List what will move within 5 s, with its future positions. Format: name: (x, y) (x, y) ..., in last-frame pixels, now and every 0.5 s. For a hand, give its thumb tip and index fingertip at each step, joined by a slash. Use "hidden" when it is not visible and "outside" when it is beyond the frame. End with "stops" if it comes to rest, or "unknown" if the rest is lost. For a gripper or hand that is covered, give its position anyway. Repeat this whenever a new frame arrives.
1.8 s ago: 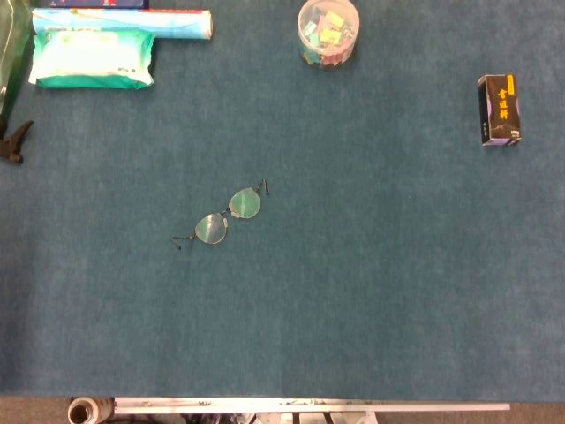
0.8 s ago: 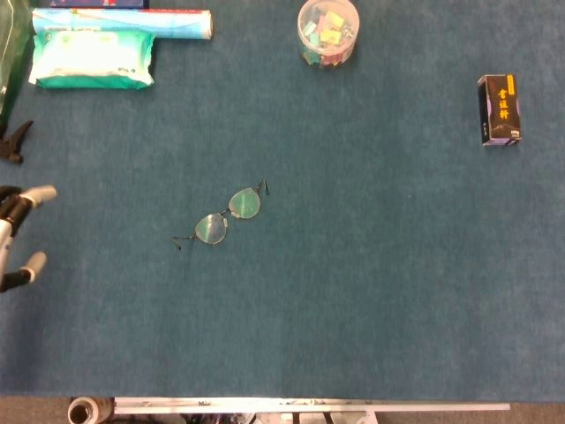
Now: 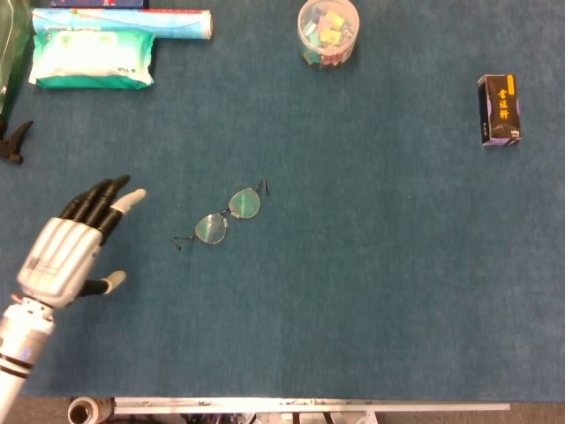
metal-framed eyeglasses: (226, 216) (226, 216) (226, 216) (226, 216) (226, 216) (225, 215) (217, 217) (211, 218) (209, 218) (211, 218) (214, 219)
five-fingered robot hand: (124, 274)/(144, 192) (162, 267)/(190, 187) (172, 256)/(197, 176) (184, 248)/(207, 167) (203, 245)/(224, 165) (191, 235)/(207, 155) (164, 220)/(176, 142) (145, 212)/(154, 134) (138, 208)/(145, 129) (151, 204)/(159, 125) (174, 206)/(187, 130)

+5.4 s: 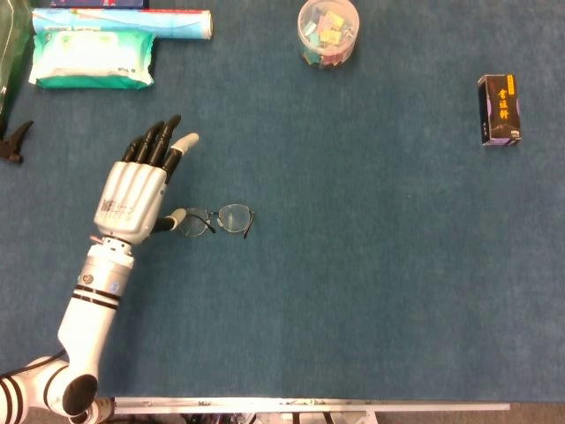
five-fingered robot hand: (184, 211)/(197, 136) (178, 213)/(193, 139) (177, 215)/(192, 142) (172, 209)/(188, 136) (177, 205)/(194, 134) (185, 207)/(201, 135) (193, 208)/(209, 138) (196, 211)/(211, 140) (194, 213)/(208, 143) (186, 213)/(200, 141) (189, 215)/(203, 140)

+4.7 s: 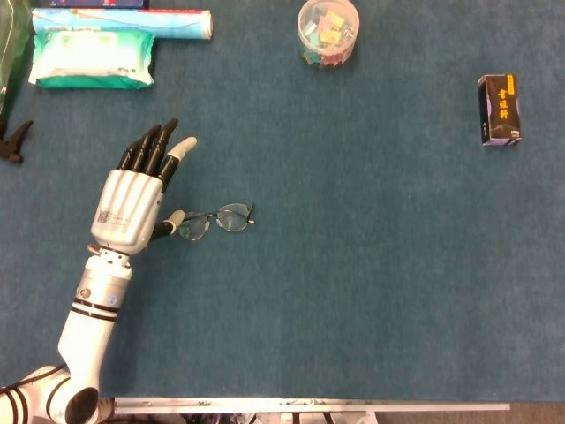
five-fingered robot hand: (182, 213)/(195, 140) (194, 216)/(208, 140) (220, 216)/(244, 141) (243, 220)/(277, 151) (263, 223)/(305, 158) (274, 221)/(316, 156) (265, 211)/(304, 145) (251, 216)/(285, 149) (241, 222)/(271, 155) (234, 229)/(261, 161) (233, 234)/(260, 166)

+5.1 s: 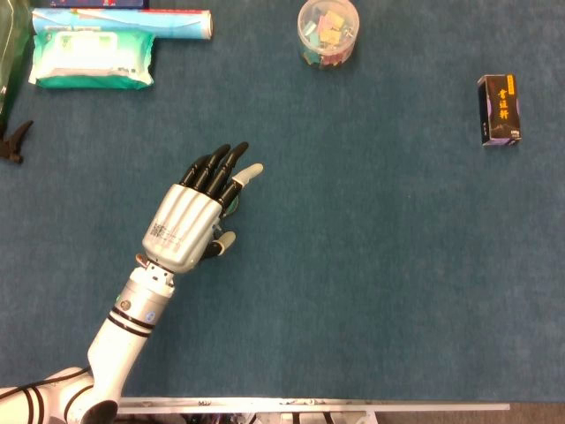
five-fingered robot hand: (233, 234)/(261, 166) (212, 221)/(242, 151) (205, 226)/(234, 155) (209, 217)/(237, 144) (217, 221)/(246, 147) (219, 226)/(246, 153) (217, 230)/(240, 158) (213, 236)/(236, 163) (210, 240)/(232, 167) (180, 235)/(201, 160) (126, 224)/(146, 143)

